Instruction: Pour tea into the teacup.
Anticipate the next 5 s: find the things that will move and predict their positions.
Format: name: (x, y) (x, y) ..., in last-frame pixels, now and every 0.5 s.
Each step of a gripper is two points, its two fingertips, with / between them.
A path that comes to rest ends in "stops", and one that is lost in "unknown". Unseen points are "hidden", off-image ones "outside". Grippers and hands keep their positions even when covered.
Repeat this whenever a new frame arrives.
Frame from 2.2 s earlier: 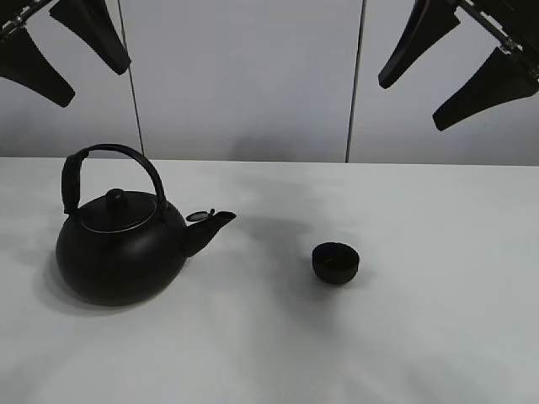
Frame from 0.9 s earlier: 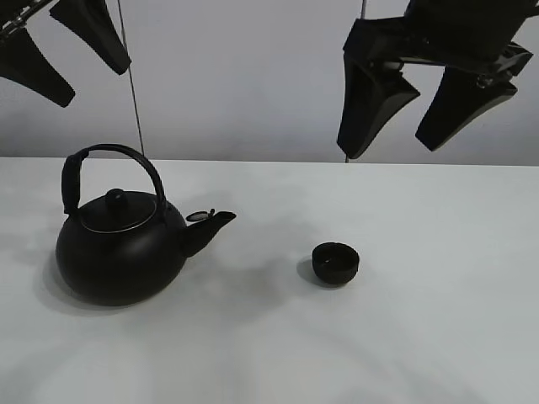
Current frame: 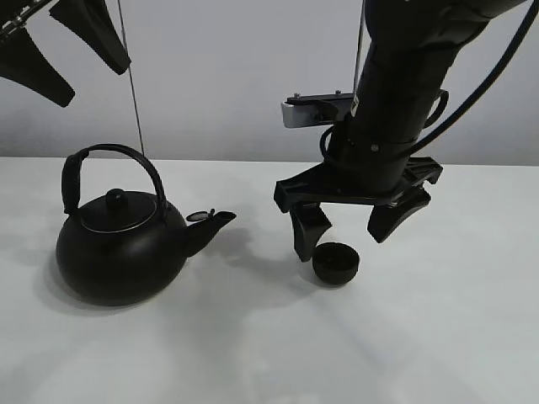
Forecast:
small black teacup: (335, 263) (335, 263) (335, 263) (335, 263) (333, 264) (329, 253) (313, 211) (270, 249) (281, 253) (284, 261) (279, 265)
right gripper: (303, 258)/(376, 238) (306, 250)/(381, 245) (301, 245)/(373, 239) (302, 260)/(373, 244) (306, 276)/(366, 260) (305, 269)/(353, 258) (289, 227)/(337, 218) (246, 268)/(296, 254) (258, 271)/(305, 258) (260, 278)/(307, 266) (256, 281)/(303, 271)

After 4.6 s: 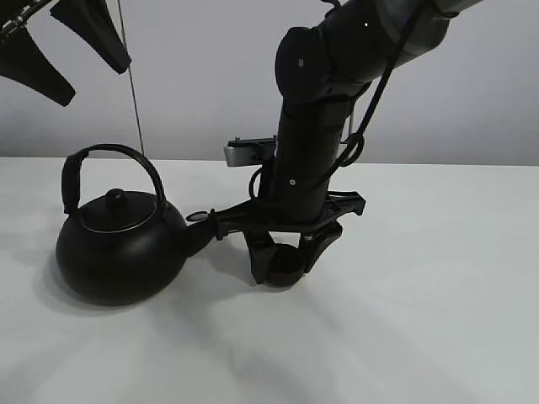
right gripper: (259, 282)/(306, 270) (255, 280)/(302, 271) (254, 281)/(302, 272) (249, 278)/(304, 267) (250, 251)/(308, 241) (355, 154)/(409, 146) outside outside outside outside outside

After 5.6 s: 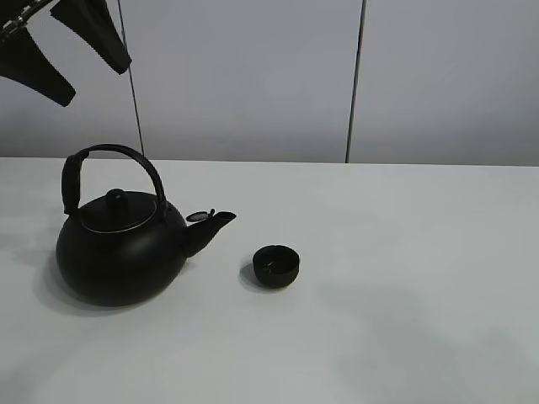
left gripper: (69, 100)/(125, 68) (71, 97)/(126, 64) outside outside outside outside (16, 149)/(0, 135) (43, 179)/(27, 167) (70, 182)/(54, 171) (91, 184)/(74, 174) (94, 184)/(83, 169)

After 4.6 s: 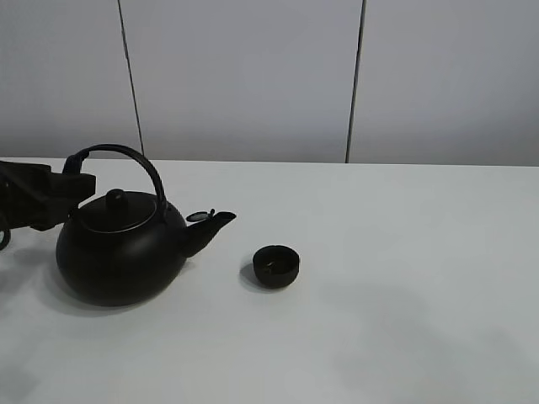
black teapot: (127, 238) (127, 231) (127, 224) (127, 217) (136, 217) (146, 218) (155, 215) (162, 207) (162, 215) stops
left gripper: (94, 185)/(77, 175) (93, 184)/(85, 168) (93, 182)/(92, 160) (92, 181)/(99, 153) (103, 182)/(111, 153) (116, 182)/(123, 154) (131, 180)/(133, 151) (150, 172)/(142, 144) (157, 181)/(147, 151) (157, 189)/(148, 156) (158, 188)/(148, 153)

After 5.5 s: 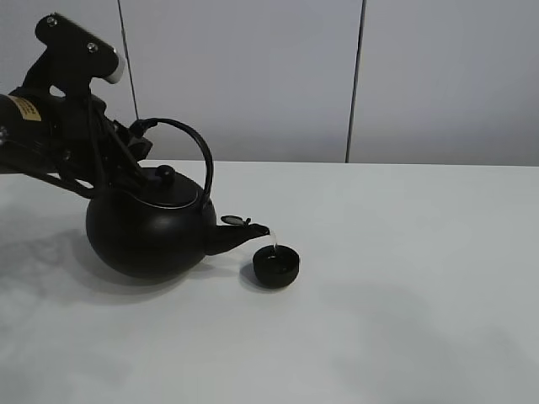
black teapot: (159, 215) (169, 205) (161, 201) (101, 220) (80, 244) stops
left gripper: (158, 186)/(149, 151) (161, 170)/(148, 143) (147, 164)/(131, 143) (79, 186)/(68, 162) (56, 214)/(46, 186) (61, 207)/(55, 178) (45, 213)/(45, 181) (21, 211)/(20, 183) (10, 132)/(1, 115) (6, 51)/(0, 42) outside

